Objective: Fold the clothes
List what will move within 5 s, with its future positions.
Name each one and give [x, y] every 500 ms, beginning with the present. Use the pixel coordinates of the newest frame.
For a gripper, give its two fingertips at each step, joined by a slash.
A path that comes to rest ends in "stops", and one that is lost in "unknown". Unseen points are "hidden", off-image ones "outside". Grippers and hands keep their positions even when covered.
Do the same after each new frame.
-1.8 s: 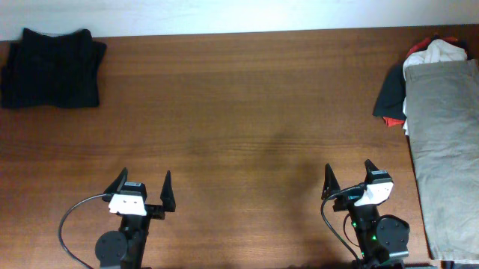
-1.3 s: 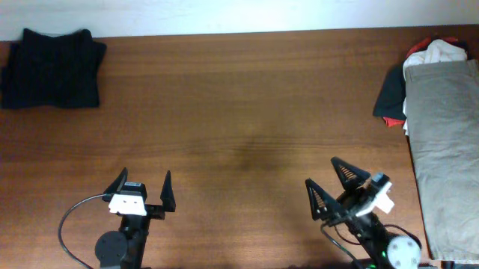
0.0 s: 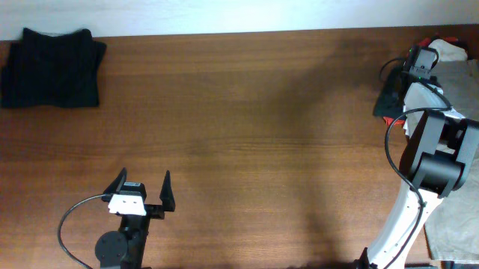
robot's right gripper: [411, 87]/[428, 88] [419, 83]/[424, 85] [425, 80]/[426, 80] [427, 81]/[431, 82] [417, 84]/[419, 85] [424, 79]/[424, 79] [426, 72]/[435, 74] [394, 75]/[416, 77] [408, 83]/[427, 85] [408, 77]/[427, 81] [419, 80]/[430, 84]

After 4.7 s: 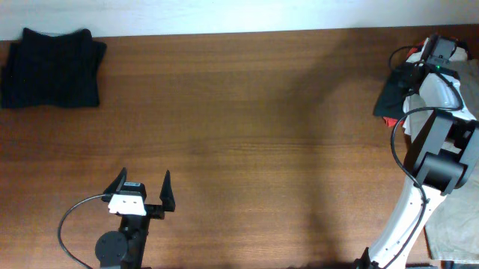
khaki shorts: [447, 155] [448, 155] [448, 155] [448, 150] [405, 121] [254, 130] [251, 137] [253, 136] [251, 135] [242, 137] [234, 141]
robot's left gripper: [123, 169]/[164, 171] [123, 169]/[164, 171] [123, 169]/[164, 171] [123, 169]/[164, 171] [123, 169]/[164, 171] [123, 169]/[164, 171] [123, 169]/[164, 171] [137, 105]/[176, 113] [166, 141]/[166, 141] [140, 162]/[140, 162] [107, 170]/[137, 150]
robot's right gripper: [408, 76]/[427, 80] [424, 73]/[435, 77] [418, 75]/[430, 79] [422, 80]/[423, 80] [359, 12]/[359, 13] [166, 107]/[167, 107] [295, 92]/[330, 102] [322, 109]/[357, 120] [320, 150]/[322, 151] [325, 136]/[325, 136] [313, 108]/[324, 112]

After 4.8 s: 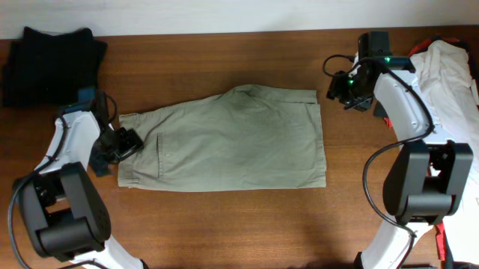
khaki shorts: [233, 141] [235, 140] [237, 139] [238, 138] [239, 135] [239, 133] [239, 131] [235, 132] [219, 136] [217, 136] [213, 135]
robot's left gripper: [109, 171]/[137, 152] [107, 170]/[137, 149] [107, 170]/[137, 149] [107, 170]/[137, 149] [107, 170]/[137, 149] [107, 168]/[137, 148] [117, 149]/[134, 139] [165, 161]/[165, 161] [116, 145]/[141, 133] [98, 145]/[121, 128] [133, 139]/[133, 139]
robot's right gripper: [327, 94]/[344, 101] [317, 108]/[317, 108] [320, 102]/[321, 102] [322, 100]/[331, 103] [322, 100]/[324, 101] [320, 83]/[320, 83] [321, 96]/[326, 97] [314, 132]/[315, 132] [330, 133]/[336, 135] [317, 124]/[352, 132] [315, 124]/[350, 131]

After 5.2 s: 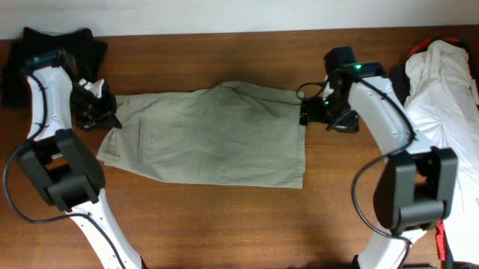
khaki shorts: [212, 135] [235, 136] [254, 141] [258, 139] [263, 137] [273, 135] [279, 130] [273, 125] [221, 102] [169, 79] [127, 72]
robot's left gripper: [119, 127]/[119, 127] [231, 98]/[231, 98] [274, 113]/[275, 113] [270, 132]/[303, 137] [227, 127]/[227, 127] [180, 112]/[210, 105] [235, 134]/[244, 132] [234, 119]/[234, 119] [247, 128]/[248, 128] [150, 78]/[150, 78] [61, 34]/[61, 34]
robot's right gripper: [303, 124]/[337, 130] [272, 134]/[301, 137] [301, 116]/[326, 126] [325, 111]/[348, 126] [286, 177]/[286, 177] [312, 101]/[347, 110] [349, 98]/[383, 113] stops

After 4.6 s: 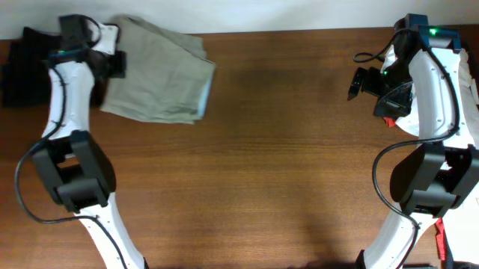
khaki shorts: [156, 72] [116, 72] [77, 71] [60, 69] stops
robot's left gripper: [120, 62]/[120, 62] [39, 28]/[39, 28] outside [30, 16]/[30, 16] [16, 29]/[16, 29] [16, 60]/[18, 59] [91, 46]/[95, 44] [43, 68]/[86, 47] [7, 241]/[94, 234] [98, 171]/[148, 171] [113, 172]/[155, 167]

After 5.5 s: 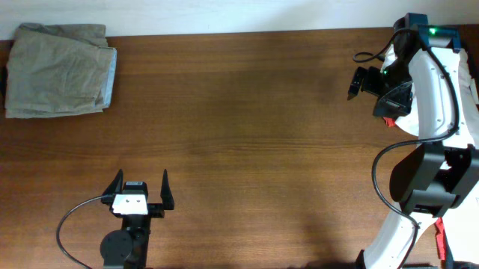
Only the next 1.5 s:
robot's right gripper: [349, 98]/[383, 113] [355, 78]/[398, 89] [346, 154]/[380, 159] [342, 162]/[378, 163]

